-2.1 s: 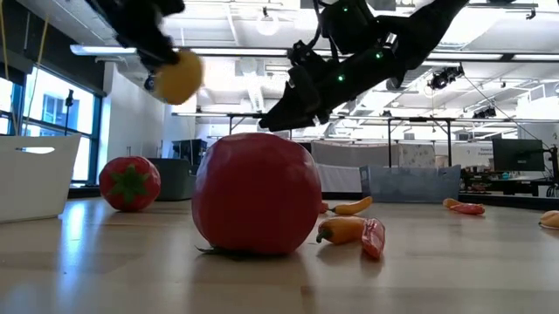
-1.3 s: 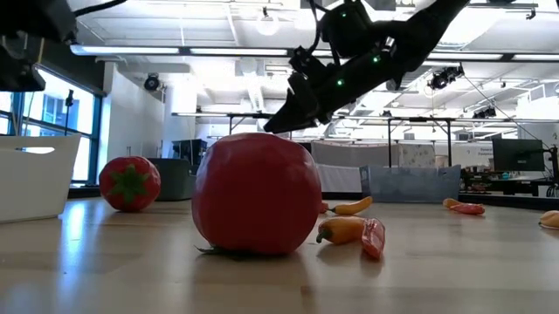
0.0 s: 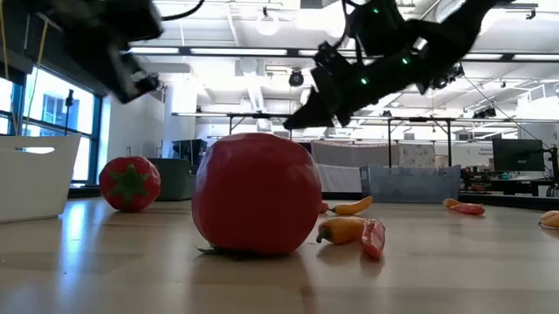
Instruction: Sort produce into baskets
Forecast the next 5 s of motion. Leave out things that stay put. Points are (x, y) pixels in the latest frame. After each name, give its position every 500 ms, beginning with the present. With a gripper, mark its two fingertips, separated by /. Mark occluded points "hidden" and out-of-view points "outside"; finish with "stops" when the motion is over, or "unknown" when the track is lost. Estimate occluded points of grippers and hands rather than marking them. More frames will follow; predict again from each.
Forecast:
yellow potato: hidden hidden hidden hidden hidden hidden (475, 136) (402, 118) (348, 99) (339, 88) (330, 77)
robot's left gripper: (124, 96)/(122, 95) (239, 77)/(239, 77) (284, 73)/(284, 73) (280, 86)/(280, 86) (278, 91)/(278, 91) (277, 93)/(277, 93) (277, 88)/(277, 88) (275, 61)/(275, 60) (285, 64)/(284, 50) (296, 55)/(299, 36) (325, 62)/(329, 45)
robot's right gripper: (284, 127)/(285, 127) (356, 134)/(356, 134) (514, 104)/(514, 104) outside outside outside (543, 191)/outside (388, 127)/(400, 132) (327, 105)/(332, 111) (315, 81)/(318, 87) (315, 82)/(318, 88)

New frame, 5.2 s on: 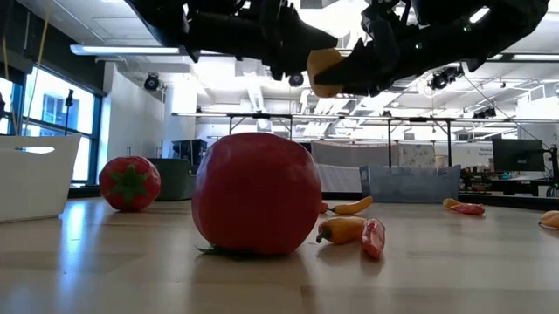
yellow potato: (326, 72) (308, 68) (291, 64) (167, 64) (21, 61) hidden hidden hidden hidden hidden hidden
robot's left gripper: (331, 57)/(336, 40) (330, 58)/(332, 49) (299, 47)/(299, 39) (199, 57)/(191, 42) (49, 69)/(25, 46) outside outside outside outside (198, 101)/(198, 101) (244, 121)/(244, 120)
robot's right gripper: (316, 83)/(318, 90) (316, 83)/(318, 91) (316, 90)/(324, 99) (321, 105)/(329, 112) (322, 108)/(331, 113) (323, 112)/(332, 117) (324, 114)/(333, 119) (325, 116)/(334, 120) stops

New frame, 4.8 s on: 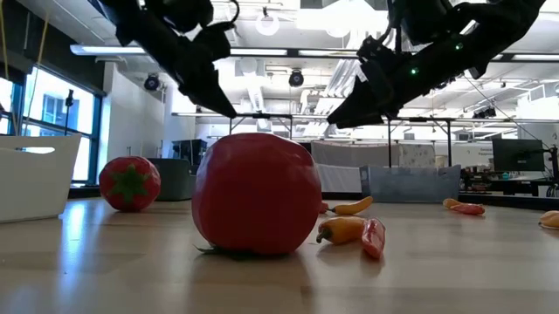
robot's left gripper: (235, 116)/(235, 115) (243, 135)/(244, 134) (247, 153)/(252, 155) (252, 160)/(259, 161) (250, 171)/(257, 171) (247, 175)/(254, 178) (252, 168)/(257, 170) (253, 157)/(258, 158) (286, 142)/(288, 140) (296, 126)/(296, 125) (298, 124)/(299, 122)
robot's right gripper: (328, 122)/(336, 127) (324, 117)/(335, 124) (325, 117)/(335, 123) (325, 121)/(336, 126) (327, 124)/(338, 129) (327, 125)/(338, 129) (327, 125)/(338, 129) (332, 131)/(341, 136) (415, 177)/(426, 180) (446, 205)/(458, 204) (445, 208)/(446, 208)

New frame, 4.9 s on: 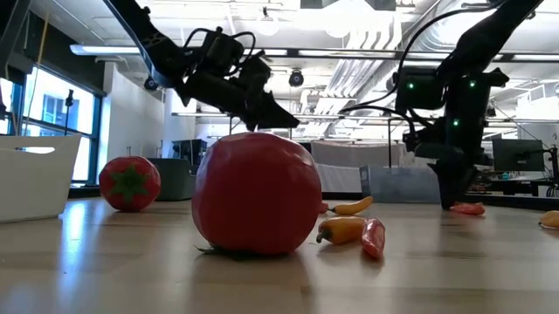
small orange pepper: (453, 204) (428, 182) (402, 159) hidden hidden hidden hidden hidden hidden hidden hidden
curved orange chili pepper: (352, 207) (352, 207) (352, 207) (352, 207) (352, 207) (352, 207) (352, 207) (351, 208) (369, 180) (390, 144) (407, 173)
robot's left gripper: (298, 124)/(299, 123) (290, 118)/(291, 116) (290, 118)/(291, 116) (290, 116)/(291, 115) (290, 114)/(291, 113) (291, 113)/(291, 111) (291, 113)/(291, 112) (290, 115)/(291, 114) (293, 103)/(293, 103) (289, 96)/(289, 96) (287, 100)/(287, 100)
robot's right gripper: (448, 212)/(450, 211) (388, 174)/(389, 174) (387, 148)/(387, 148) (384, 179)/(384, 179) (377, 170)/(389, 173) (350, 136)/(357, 143) (356, 177)/(356, 185) (361, 211)/(361, 215) (353, 174)/(353, 174) (395, 146)/(395, 146) (410, 174)/(411, 174)

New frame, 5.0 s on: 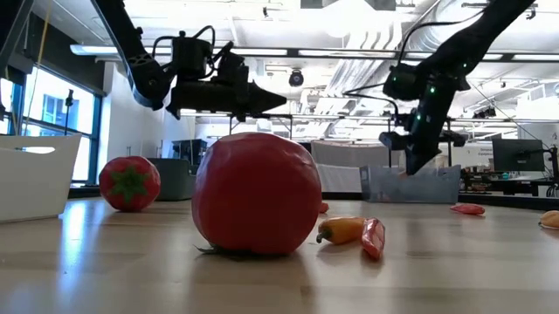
red chili pepper: (373, 238) (373, 238) (373, 238) (373, 238) (373, 238) (373, 238) (384, 240) (397, 239) (413, 206) (428, 122) (404, 146)
robot's left gripper: (287, 100)/(287, 100) (287, 101)/(287, 101) (287, 102)/(287, 102) (286, 106)/(286, 106) (286, 111)/(286, 111) (286, 115)/(286, 115) (288, 116)/(288, 116) (287, 121)/(287, 121) (293, 118)/(293, 118) (298, 115)/(298, 115) (300, 112)/(300, 112)
robot's right gripper: (410, 174)/(411, 174) (402, 169)/(413, 169) (381, 142)/(394, 143) (378, 139)/(379, 147) (392, 153)/(380, 162) (426, 162)/(368, 167) (418, 209)/(364, 203) (401, 259)/(356, 245) (438, 239)/(434, 240) (414, 124)/(414, 124) (399, 145)/(400, 145)

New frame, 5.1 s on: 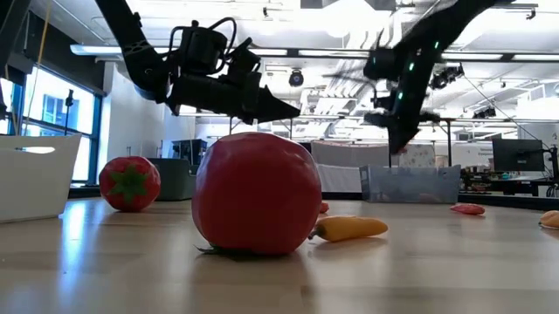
red chili pepper: (399, 151) (397, 185) hidden hidden hidden hidden hidden hidden hidden hidden hidden
tapered orange pepper: (555, 220) (555, 220) (555, 220) (555, 220) (555, 220) (555, 220) (555, 220) (555, 220) (547, 215) (527, 203) (508, 192)
robot's left gripper: (300, 112)/(300, 112) (304, 109)/(304, 109) (284, 111)/(284, 111) (192, 120)/(192, 120) (182, 139)/(182, 139) (218, 127)/(218, 127) (230, 119)/(230, 119) (235, 113)/(235, 113) stops
robot's right gripper: (395, 155)/(395, 155) (396, 198)/(398, 197) (397, 174)/(406, 171) (383, 146)/(385, 146) (376, 145)/(380, 147) (366, 135)/(373, 141) (368, 141)/(370, 149) (506, 147)/(532, 154) (542, 206)/outside (547, 224)/outside (512, 205)/(513, 205)

